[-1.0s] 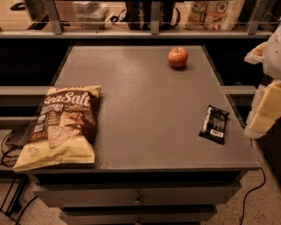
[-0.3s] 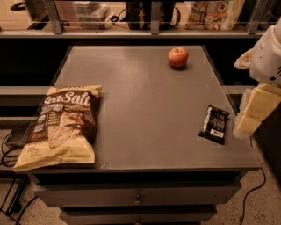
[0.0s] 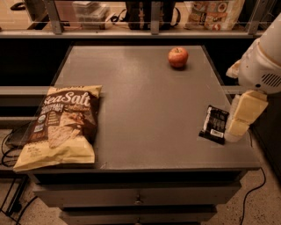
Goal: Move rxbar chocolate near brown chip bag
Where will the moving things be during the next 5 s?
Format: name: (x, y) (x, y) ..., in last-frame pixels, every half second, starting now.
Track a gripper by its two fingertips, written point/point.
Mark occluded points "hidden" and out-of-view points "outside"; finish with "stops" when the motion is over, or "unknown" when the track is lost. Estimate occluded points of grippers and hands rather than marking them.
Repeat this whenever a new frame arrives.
black rxbar chocolate bar: (214, 124) (214, 124) (214, 125) (214, 126) (214, 127) (212, 121) (209, 116) (192, 95) (174, 75) (169, 79) (157, 98)
robot gripper with yellow fingers: (231, 138)/(228, 74) (219, 141)/(219, 85) (215, 143)/(216, 95) (215, 143)/(217, 105) (215, 144)/(218, 114) (213, 137)/(214, 110) (211, 131)/(211, 105) (195, 111)/(193, 83) (180, 91)/(174, 61) (174, 96)/(169, 65) (162, 113)/(158, 85)

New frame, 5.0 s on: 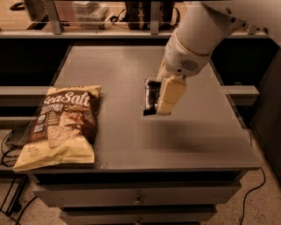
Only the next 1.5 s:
black rxbar chocolate bar: (157, 98) (133, 101) (111, 104) (96, 105)
robot gripper with yellow fingers: (162, 113)/(158, 85) (138, 116)/(135, 88) (115, 119)/(112, 91) (99, 120)/(98, 92)

